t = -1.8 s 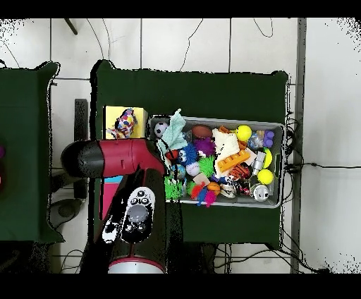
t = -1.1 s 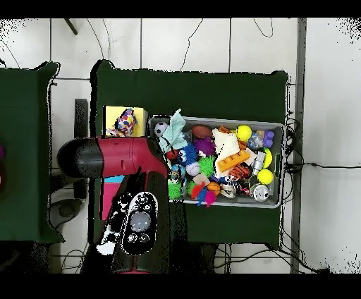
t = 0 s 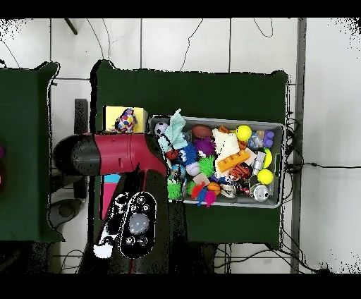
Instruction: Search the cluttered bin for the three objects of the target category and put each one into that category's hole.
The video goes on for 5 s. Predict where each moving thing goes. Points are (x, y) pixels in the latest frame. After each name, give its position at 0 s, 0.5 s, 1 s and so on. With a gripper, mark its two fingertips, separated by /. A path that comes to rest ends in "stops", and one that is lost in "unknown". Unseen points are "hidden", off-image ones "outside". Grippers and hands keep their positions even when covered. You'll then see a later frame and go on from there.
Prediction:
gripper: (127, 139)/(127, 139) (123, 130)/(123, 130) (122, 122)/(122, 122) (124, 112)/(124, 112) (131, 114)/(131, 114) (133, 115)/(133, 115) (135, 114)/(135, 114) (133, 110)/(133, 110) (131, 108)/(131, 108) (124, 115)/(124, 115) (125, 123)/(125, 123)

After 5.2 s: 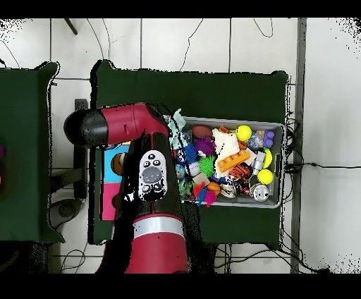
gripper: (127, 124)/(127, 124) (130, 124)/(130, 124) (137, 125)/(137, 125) (136, 122)/(136, 122) (136, 120)/(136, 120) (132, 122)/(132, 122) (130, 118)/(130, 118) (127, 113)/(127, 113) (128, 118)/(128, 118) (130, 127)/(130, 127) (127, 130)/(127, 130)

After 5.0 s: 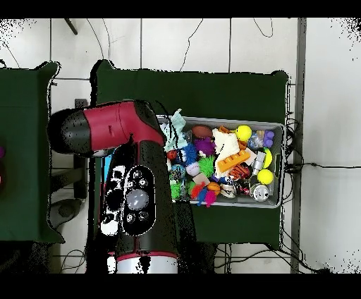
gripper: (127, 130)/(127, 130) (119, 131)/(119, 131) (119, 132)/(119, 132) (123, 137)/(123, 137) (125, 136)/(125, 136) (122, 125)/(122, 125) (124, 126)/(124, 126) (130, 131)/(130, 131) (130, 130)/(130, 130) (129, 131)/(129, 131) (125, 133)/(125, 133)

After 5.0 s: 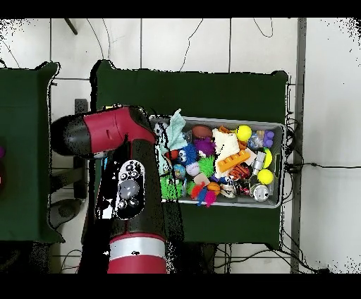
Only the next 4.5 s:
gripper: (125, 133)/(125, 133) (129, 127)/(129, 127) (137, 112)/(137, 112) (131, 109)/(131, 109) (124, 110)/(124, 110) (127, 119)/(127, 119) (128, 126)/(128, 126) (130, 129)/(130, 129) (127, 123)/(127, 123) (123, 120)/(123, 120)

